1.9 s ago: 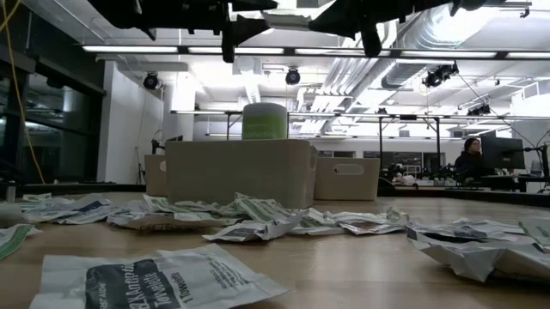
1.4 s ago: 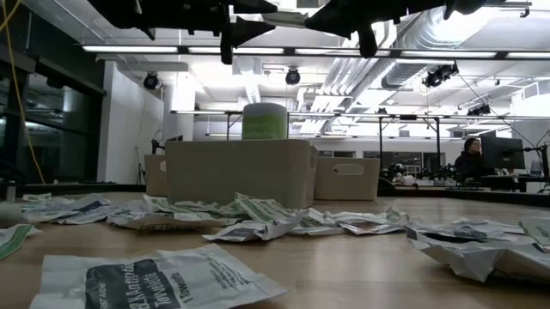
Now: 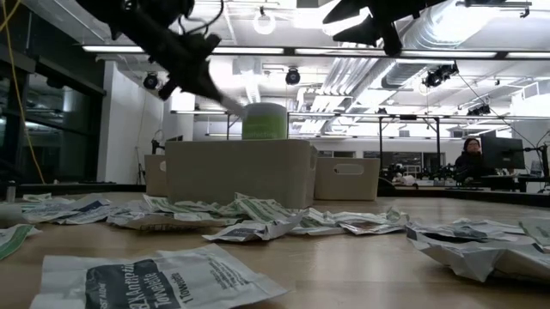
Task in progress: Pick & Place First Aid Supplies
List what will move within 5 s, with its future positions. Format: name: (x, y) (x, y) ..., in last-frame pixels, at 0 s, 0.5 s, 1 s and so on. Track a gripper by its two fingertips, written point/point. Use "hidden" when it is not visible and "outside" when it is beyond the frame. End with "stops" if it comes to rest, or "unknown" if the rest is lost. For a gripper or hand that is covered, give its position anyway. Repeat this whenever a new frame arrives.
white wipe packet: (488, 228) (488, 228) (488, 228) (488, 228) (488, 228) (488, 228) (488, 228) (488, 228) (487, 228) (486, 227) (414, 158)
robot's left gripper: (221, 101)/(221, 101) (192, 133)/(192, 133) (189, 151)/(190, 150) (183, 145)/(190, 142) (194, 109)/(199, 104) (205, 93)/(210, 85) (202, 73)/(206, 63) (196, 64)/(199, 52) (195, 67)/(198, 55) stops
robot's right gripper: (322, 22)/(332, 37) (324, 29)/(335, 43) (324, 29)/(335, 44) (325, 39)/(336, 54) (366, 83)/(372, 102) (454, 76)/(426, 97) (505, 159)/(452, 166) (496, 220)/(445, 213) (478, 235)/(456, 231) (464, 234)/(463, 233) (441, 183)/(441, 183)

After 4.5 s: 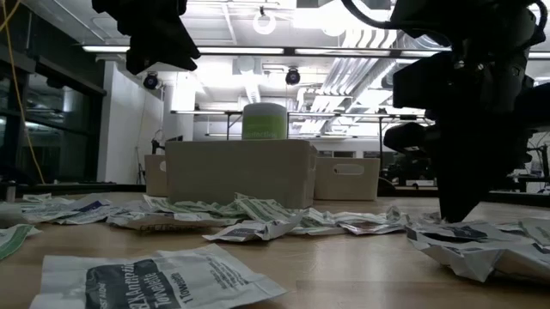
white wipe packet: (486, 227) (414, 158) (342, 88) (279, 27) (273, 23) (271, 22) (267, 21) (256, 46) hidden hidden hidden
robot's left gripper: (195, 68)/(198, 57) (195, 69)/(199, 58) (204, 63)/(208, 53) (230, 35)/(234, 24) (258, 26)/(265, 8) (262, 36)/(273, 17) (267, 28)/(268, 27) (256, 54)/(256, 54) (211, 114)/(211, 114) (195, 140)/(195, 140) (190, 158)/(191, 158)
robot's right gripper: (464, 234)/(463, 233) (441, 183)/(441, 183) (347, 84)/(347, 84) (290, 19)/(290, 19) (285, 14)/(285, 14) (283, 13)/(283, 13) (279, 8)/(279, 8) outside/(295, 5) (338, 23)/(344, 29) (350, 43)/(359, 49) (351, 45)/(363, 52)

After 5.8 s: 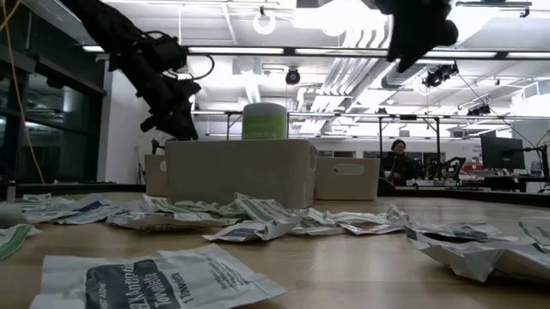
white packet with green print: (540, 233) (540, 233) (540, 233) (540, 233) (540, 233) (540, 233) (540, 233) (540, 233) (536, 233) (530, 233) (526, 234)
robot's left gripper: (192, 141)/(198, 138) (207, 120)/(212, 115) (217, 116)/(221, 110) (220, 112)/(225, 105) stops
robot's right gripper: (392, 61)/(400, 71) (434, 70)/(430, 80) (532, 142)/(510, 158) outside outside outside outside outside outside outside outside

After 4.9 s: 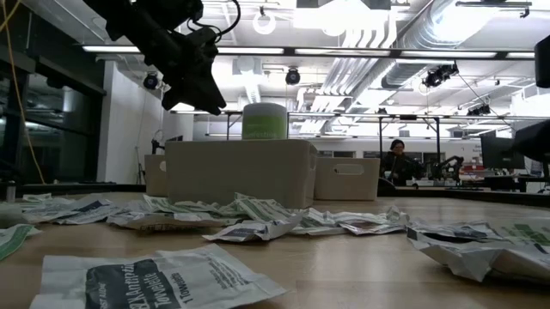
crinkled white packet: hidden hidden (325, 57) (317, 48) (289, 40) (275, 38) (275, 35) (273, 27) (270, 31) (266, 36) (261, 47)
robot's left gripper: (220, 113)/(225, 106) (236, 94)/(240, 86) (258, 54)/(259, 44) (260, 47)/(262, 37) (262, 37)/(265, 25) (262, 38)/(265, 26) (261, 43)/(264, 31) (260, 47)/(263, 35) (262, 42)/(264, 30) (263, 37)/(263, 37) (261, 44)/(261, 43)
robot's right gripper: outside (464, 130)/(464, 130) (352, 81)/(352, 81) (335, 62)/(335, 62) (302, 47)/(303, 47) (289, 48)/(289, 48) (291, 37)/(291, 37) (289, 30)/(289, 30) (284, 37)/(284, 37) stops

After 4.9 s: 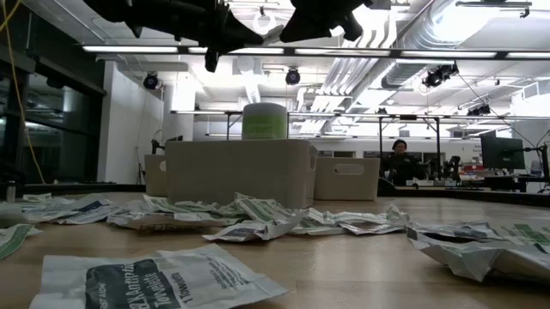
crinkled white packet: (266, 36) (244, 90) (199, 132) hidden hidden hidden hidden hidden hidden hidden hidden
robot's left gripper: (262, 41)/(262, 40) (236, 90)/(236, 90) (194, 130)/(194, 130) (188, 151)/(189, 151) (184, 149)/(191, 145) (188, 115)/(194, 110) (203, 95)/(209, 87) (191, 65)/(195, 53) (178, 50)/(181, 37) stops
robot's right gripper: (283, 38)/(284, 39) (308, 46)/(323, 53) (316, 51)/(331, 59) (316, 52)/(331, 59) (320, 60)/(334, 68) (357, 85)/(363, 94) (465, 105)/(441, 123) outside/(513, 120) outside/(535, 218) outside outside

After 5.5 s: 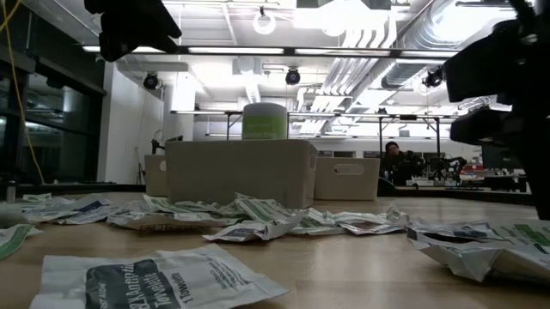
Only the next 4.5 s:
white and green sachet: hidden (455, 142) (325, 29) hidden hidden hidden hidden (222, 45) (213, 74) (197, 124)
robot's left gripper: (177, 50)/(179, 36) (177, 48)/(179, 34) (207, 10)/outside outside outside outside outside (225, 13)/(225, 13) (198, 97)/(198, 97) (187, 124)/(187, 124)
robot's right gripper: outside (439, 123)/(439, 123) (325, 7)/(325, 7) outside outside outside outside outside outside outside

